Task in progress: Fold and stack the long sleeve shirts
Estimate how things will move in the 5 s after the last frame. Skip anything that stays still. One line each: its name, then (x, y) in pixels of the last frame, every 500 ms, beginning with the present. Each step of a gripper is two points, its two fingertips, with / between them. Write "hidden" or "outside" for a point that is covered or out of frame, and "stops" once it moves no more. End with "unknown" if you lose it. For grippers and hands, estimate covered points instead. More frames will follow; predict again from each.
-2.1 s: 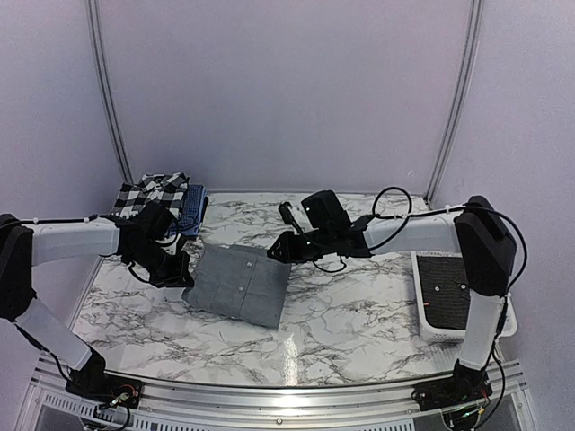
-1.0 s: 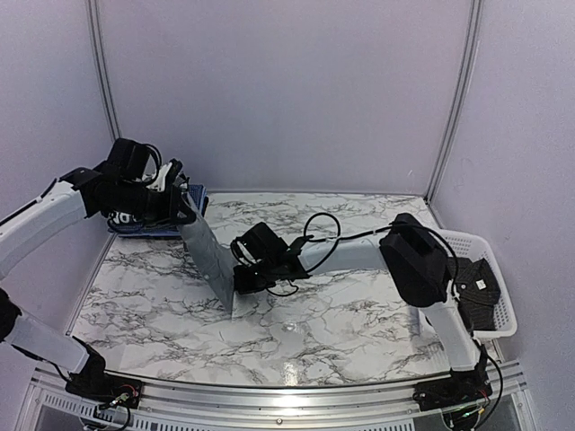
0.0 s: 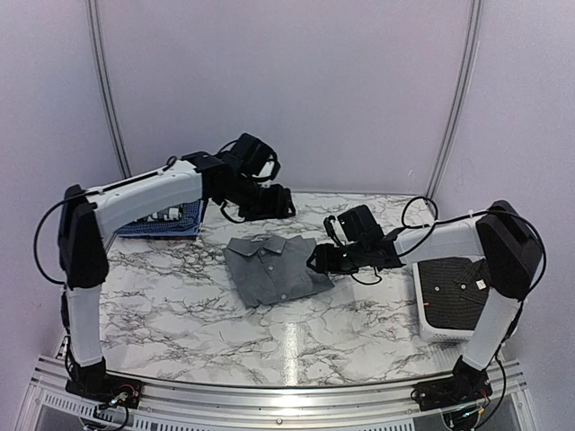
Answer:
grey button-up shirt: (278, 268) (278, 268) (278, 268) (277, 266) (281, 286) (287, 291) (287, 291) (287, 291) (287, 291) (288, 289) (295, 283)
robot's left gripper: (270, 215)/(293, 213) (219, 282)/(238, 277) (242, 300)/(257, 297) (252, 275)/(252, 275) (219, 295)/(238, 296) (218, 275)/(234, 271) (231, 274)/(245, 269) (235, 268)/(246, 265) (233, 271)/(244, 268) (244, 263)/(244, 263) (260, 245)/(260, 245)
robot's right gripper: (308, 263)/(326, 265) (315, 276)/(333, 276) (313, 280)/(327, 279) (313, 285)/(313, 285) (320, 315)/(327, 314) (319, 259)/(332, 260) (316, 264)/(331, 265) (311, 262)/(323, 262) (311, 263)/(320, 264) (316, 257)/(316, 257) (331, 249)/(331, 249)

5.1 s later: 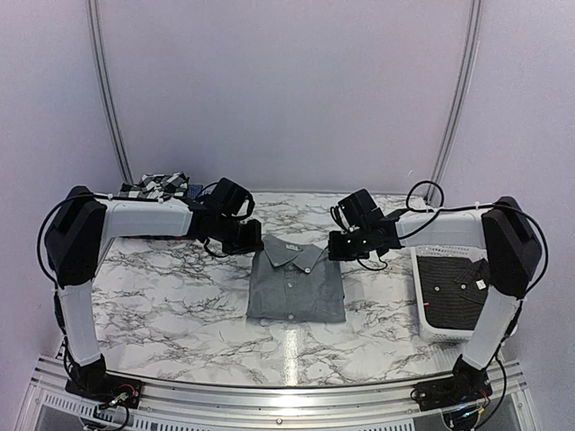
grey button-up shirt: (296, 282) (299, 286) (299, 286) (299, 286) (299, 286) (299, 286) (296, 291) (296, 292) (296, 294) (297, 296) (302, 300)
robot's left gripper: (261, 246)/(261, 246) (231, 248)/(247, 244) (234, 298)/(243, 294) (248, 301)/(254, 299) (247, 309)/(254, 308) (255, 312)/(260, 313) (247, 318)/(247, 318) (239, 301)/(247, 301) (254, 281)/(256, 281) stops
robot's right gripper: (333, 252)/(333, 252) (336, 252)/(347, 252) (281, 244)/(291, 243) (258, 265)/(265, 264) (257, 269)/(264, 269) (259, 267)/(266, 266) (271, 271)/(278, 271) (269, 260)/(278, 259) (307, 302)/(315, 302) (319, 296)/(328, 297) (330, 325)/(338, 325)

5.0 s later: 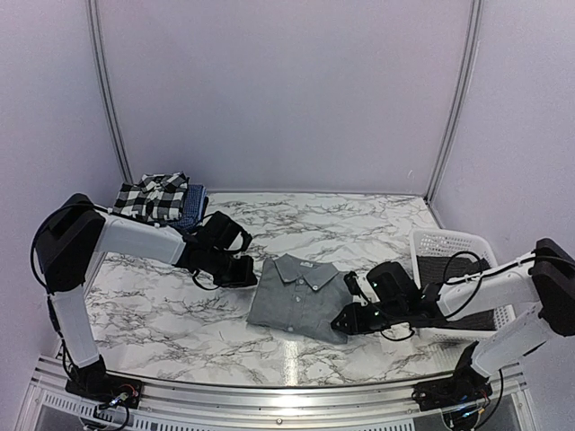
stack of folded plaid and blue shirts: (159, 207) (159, 207) (159, 207) (159, 207) (159, 207) (159, 207) (164, 208) (196, 219) (223, 227) (232, 231) (232, 231)
robot's left gripper: (254, 282)/(255, 282) (237, 248)/(246, 247) (184, 238)/(203, 232) (184, 241)/(201, 232) (187, 239)/(199, 231) (186, 240)/(194, 235) (199, 235)/(199, 235) (237, 252)/(237, 252) (267, 262)/(267, 262) (276, 266)/(282, 264) (280, 242)/(297, 239)
robot's right gripper: (332, 325)/(340, 325) (313, 283)/(324, 283) (284, 282)/(303, 282) (297, 265)/(321, 267) (313, 258)/(337, 261) (315, 261)/(339, 263) (316, 263)/(340, 266) (328, 278)/(352, 281) (340, 292)/(365, 295) (345, 296)/(370, 299) (352, 304)/(367, 306)

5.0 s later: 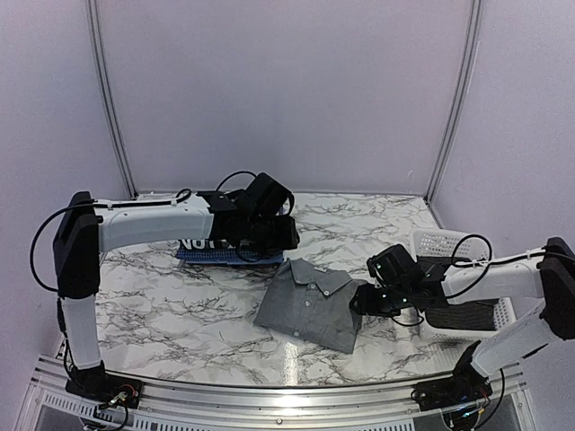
grey button-up shirt: (311, 304) (326, 302) (326, 302) (326, 301) (327, 300) (328, 290) (328, 256) (267, 205) (225, 202) (223, 211) (225, 214)
robot's left gripper: (280, 243)/(298, 240) (261, 282)/(278, 284) (275, 296)/(293, 296) (282, 296)/(298, 296) (292, 295)/(294, 295) (297, 276)/(298, 276) (297, 245)/(297, 245) (234, 192)/(234, 192) (195, 188)/(195, 188) (190, 202)/(190, 202) (184, 216)/(195, 213)
robot's right gripper: (351, 304)/(367, 306) (366, 294)/(376, 296) (362, 294)/(376, 297) (362, 298)/(373, 300) (364, 298)/(364, 298) (364, 282)/(364, 282) (356, 245)/(356, 245) (300, 192)/(300, 192) (255, 191)/(255, 191) (252, 194)/(252, 194) (265, 211)/(273, 214)

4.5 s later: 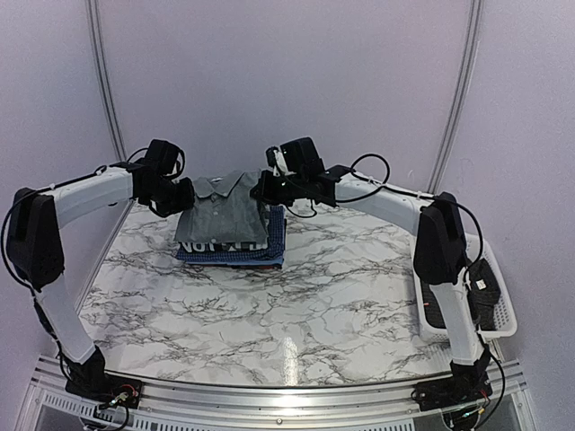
grey button-up shirt: (223, 211) (225, 214) (226, 216) (226, 216) (226, 216) (226, 216) (226, 216) (226, 216) (223, 215) (203, 207) (185, 200)
stack of folded plaid and blue shirts: (232, 231) (232, 231) (232, 231) (232, 231) (232, 231) (232, 231) (232, 231) (232, 231) (229, 230) (208, 222) (191, 215)
robot's left gripper: (190, 204)/(190, 204) (184, 215)/(195, 211) (176, 193)/(189, 188) (181, 203)/(195, 199) (230, 215)/(248, 213) (294, 260)/(324, 262) (288, 264)/(319, 264) (296, 263)/(325, 263) (278, 256)/(304, 256) (240, 236)/(264, 234) (215, 227)/(238, 225)
robot's right gripper: (253, 194)/(253, 194) (265, 211)/(274, 213) (251, 184)/(255, 185) (263, 243)/(266, 244) (299, 191)/(318, 198) (346, 209)/(377, 218) (356, 220)/(388, 229) (360, 224)/(391, 233) (359, 227)/(390, 236) (356, 231)/(388, 240) (355, 233)/(387, 241)

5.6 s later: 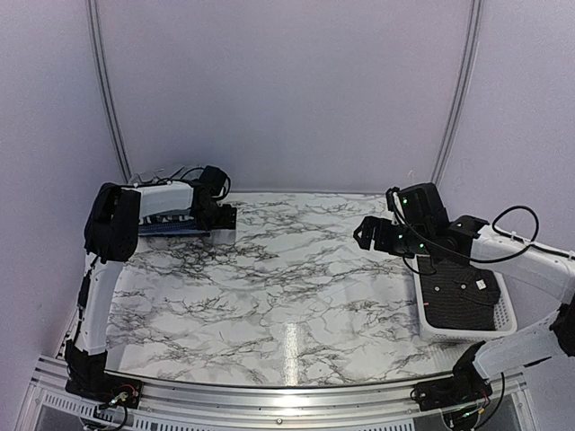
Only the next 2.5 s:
robot's left gripper: (211, 226)/(233, 225) (221, 197)/(246, 198) (204, 214)/(230, 213) (183, 215)/(209, 213) stops
robot's right gripper: (355, 233)/(387, 241) (356, 232)/(389, 239) (365, 209)/(396, 215) (386, 206)/(419, 212) (396, 205)/(428, 212) (397, 204)/(429, 212)

